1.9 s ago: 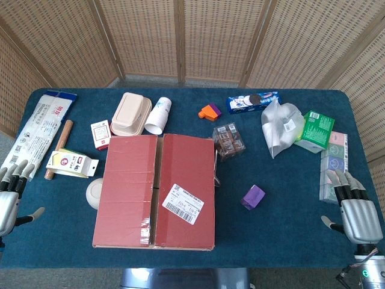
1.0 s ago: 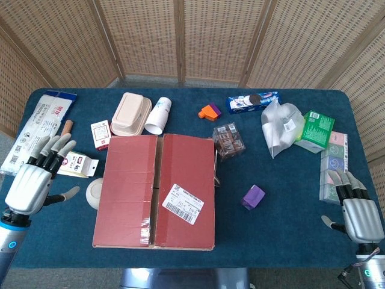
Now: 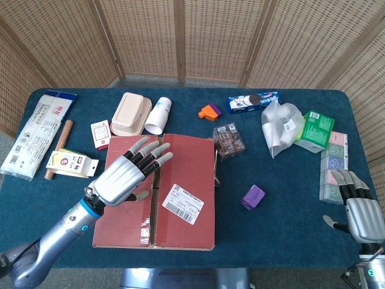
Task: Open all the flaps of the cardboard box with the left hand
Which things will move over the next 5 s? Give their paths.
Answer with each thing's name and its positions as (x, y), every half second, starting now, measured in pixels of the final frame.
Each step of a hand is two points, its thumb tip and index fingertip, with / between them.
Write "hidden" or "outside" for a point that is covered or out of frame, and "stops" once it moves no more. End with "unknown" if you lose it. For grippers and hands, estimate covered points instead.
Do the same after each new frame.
red cardboard box: (156, 192) (156, 192) (156, 192) (158, 192) (176, 193) (175, 193) stops
left robot hand: (148, 193)/(172, 154) (159, 191)/(184, 152) (174, 188)/(201, 147) (206, 183)/(235, 143) (233, 182)/(266, 144) (214, 180)/(247, 142) (180, 179)/(209, 139) (177, 194)/(196, 170) (168, 196)/(185, 179) (164, 197)/(176, 183) (160, 191)/(168, 180)

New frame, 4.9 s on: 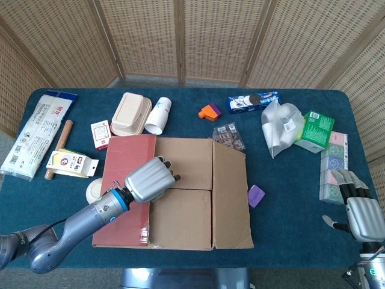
red cardboard box: (173, 193) (167, 193) (162, 193) (155, 192) (142, 189) stops
left robot hand: (164, 193)/(172, 182) (145, 180)/(151, 168) (125, 168)/(129, 154) (96, 159)/(101, 141) (72, 154)/(75, 136) (59, 158)/(64, 137) (63, 166)/(74, 137) (98, 183)/(117, 145) (115, 185)/(134, 147) (116, 181)/(134, 144) (115, 182)/(133, 146)
right robot hand: (323, 216)/(331, 170) (322, 216)/(330, 170) (321, 217)/(329, 170) (320, 218)/(327, 171) (319, 218)/(326, 171) stops

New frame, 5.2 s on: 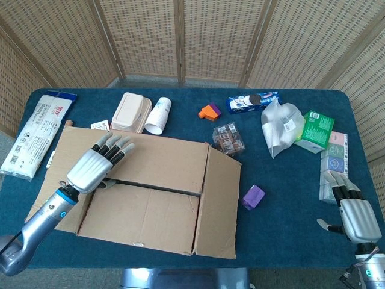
left robot hand: (115, 181)/(134, 145) (115, 171)/(134, 131) (123, 143)/(141, 99) (135, 123)/(154, 82) (139, 131)/(155, 93) (137, 154)/(137, 133) (148, 174)/(135, 164) (158, 173)/(142, 175) (162, 181)/(144, 185) (162, 189)/(145, 188) (162, 195)/(144, 192)

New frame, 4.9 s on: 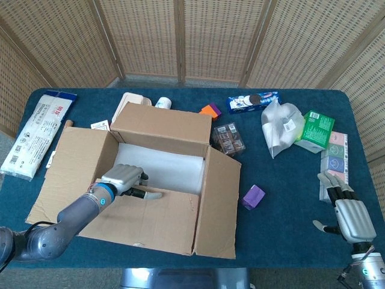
red cardboard box: (141, 183) (141, 183) (141, 183) (141, 183) (141, 183) (141, 183) (141, 183) (140, 191) (139, 195) (139, 198) (139, 199)
left robot hand: (162, 195)/(144, 192) (161, 193)/(144, 193) (159, 196)/(144, 194) (158, 193)/(147, 196) (148, 187)/(144, 202) (140, 188)/(143, 208) (137, 199)/(143, 223) (137, 233)/(143, 256) (143, 243)/(145, 266) (148, 246)/(147, 269) (149, 219)/(150, 226)

